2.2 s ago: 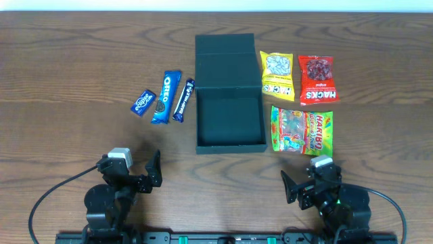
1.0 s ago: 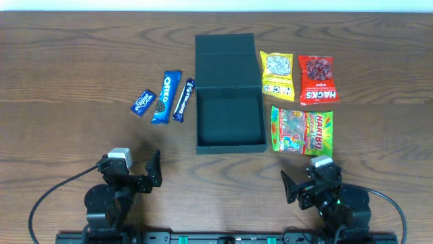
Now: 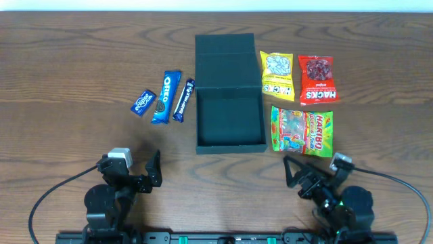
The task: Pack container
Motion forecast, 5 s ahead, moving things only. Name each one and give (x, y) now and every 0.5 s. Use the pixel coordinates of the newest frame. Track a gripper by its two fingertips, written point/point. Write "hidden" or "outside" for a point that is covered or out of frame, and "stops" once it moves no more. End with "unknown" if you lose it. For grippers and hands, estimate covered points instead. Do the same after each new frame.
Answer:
green Haribo candy bag: (302, 131) (302, 131) (302, 131) (301, 129) (300, 125) (262, 112) (213, 100) (223, 117) (222, 120) stops
right gripper: (286, 157)/(332, 172) (283, 140)/(328, 148) (283, 127)/(321, 138) (287, 124)/(312, 132) (290, 119)/(307, 123) (259, 114)/(271, 110) (218, 114)/(222, 100) (219, 125)/(225, 112) (210, 123)/(229, 107) (204, 110)/(227, 97) (206, 117)/(229, 106)

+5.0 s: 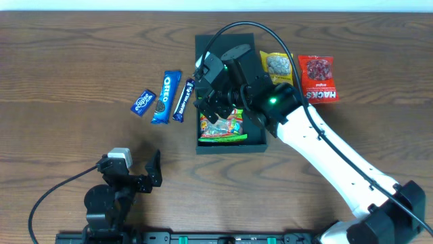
blue Oreo pack: (166, 97) (166, 97) (166, 97) (166, 97) (166, 97) (166, 97) (166, 97) (166, 97) (166, 97) (168, 97) (167, 83)
left gripper: (158, 150)/(106, 155) (157, 146)/(105, 152) (154, 129)/(105, 130) (157, 101)/(113, 97) (173, 97)/(136, 86) (178, 104)/(147, 92) (175, 104)/(149, 94) (174, 103)/(152, 96) (173, 102)/(155, 97) (172, 102)/(158, 98) (171, 89)/(158, 86)
right gripper: (206, 117)/(229, 106) (209, 121)/(230, 111) (221, 101)/(243, 94) (239, 89)/(261, 81) (254, 84)/(278, 77) (257, 84)/(283, 79) (257, 86)/(283, 80) (258, 87)/(283, 81) (258, 87)/(284, 81) (258, 87)/(284, 81) (283, 79)/(314, 75)

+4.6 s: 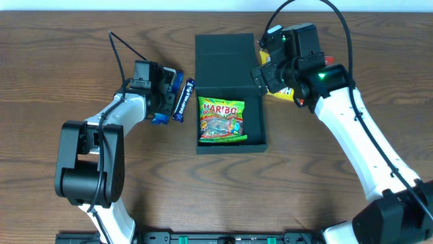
blue Oreo pack: (168, 97) (166, 80) (173, 71) (210, 93) (247, 115) (250, 117) stops
left gripper: (172, 102)/(159, 98) (171, 85)/(157, 83) (178, 77)/(164, 74) (216, 97)/(202, 94) (253, 118)/(239, 114) (261, 115)/(238, 111) (262, 109)/(232, 105) (237, 92)/(205, 89) (207, 81)/(172, 79) (198, 79)/(163, 77) (191, 76)/(156, 74)
right gripper: (258, 87)/(284, 81) (290, 77)/(321, 74) (315, 68)/(351, 68) (315, 71)/(351, 71) (315, 75)/(351, 75) (316, 75)/(352, 75) (315, 75)/(351, 75) (307, 69)/(342, 69) (284, 64)/(314, 64) (273, 71)/(298, 71) (276, 71)/(292, 71)

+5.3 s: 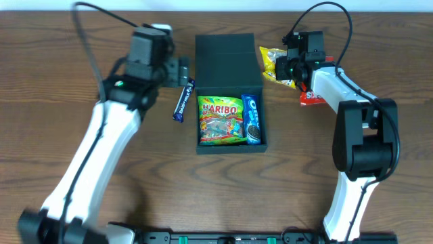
yellow Hacks candy bag: (278, 66) (266, 59) (232, 84) (221, 108) (218, 110) (219, 109) stops
left gripper: (185, 74)/(149, 72) (157, 82)/(115, 81) (148, 96)/(104, 96) (146, 102)/(101, 102) (146, 102)/(101, 102) (146, 102)/(101, 102) (146, 102)/(101, 102) (146, 103)/(101, 103) (146, 105)/(101, 105) stops
right gripper: (278, 69)/(290, 69) (270, 66)/(280, 63) (242, 88)/(248, 79) (229, 107)/(233, 99) (226, 110)/(230, 101) (227, 110)/(229, 98) (227, 110)/(229, 96) (226, 110)/(227, 92) (224, 110)/(225, 89) (221, 110)/(223, 88) (218, 111)/(222, 94)

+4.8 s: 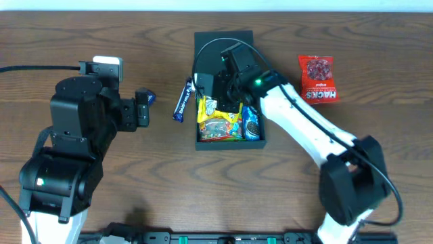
red Hacks candy bag: (318, 80) (318, 80) (318, 80) (318, 80) (318, 80) (318, 80) (318, 79) (319, 74) (322, 60) (300, 60) (253, 86)
right gripper: (219, 109)/(223, 90) (216, 115)/(220, 100) (224, 88)/(232, 71) (258, 64)/(275, 52) (311, 56)/(337, 55) (309, 66)/(334, 67) (310, 68)/(330, 70) (312, 66)/(325, 68) (315, 56)/(328, 57) (296, 60)/(307, 57) (252, 87)/(259, 77)

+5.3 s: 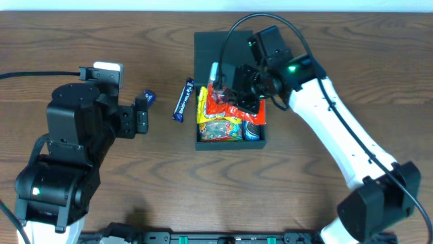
red Hacks candy bag: (235, 106) (229, 116) (224, 127) stops
left gripper: (145, 113)/(100, 113) (145, 114)/(100, 114) (145, 116)/(100, 116) (145, 116)/(100, 116) (145, 116)/(100, 116) (148, 109)/(105, 109) (161, 93)/(122, 89) (177, 91)/(145, 85) (184, 104)/(159, 97) (187, 106)/(166, 99) (187, 108)/(172, 103)
right gripper: (234, 106)/(239, 96) (227, 116)/(231, 106) (221, 127)/(225, 117) (215, 117)/(229, 115) (208, 111)/(230, 116) (206, 109)/(231, 115) (221, 93)/(244, 100) (246, 68)/(268, 80) (257, 54)/(279, 70) (257, 50)/(278, 67) (257, 47)/(279, 66)

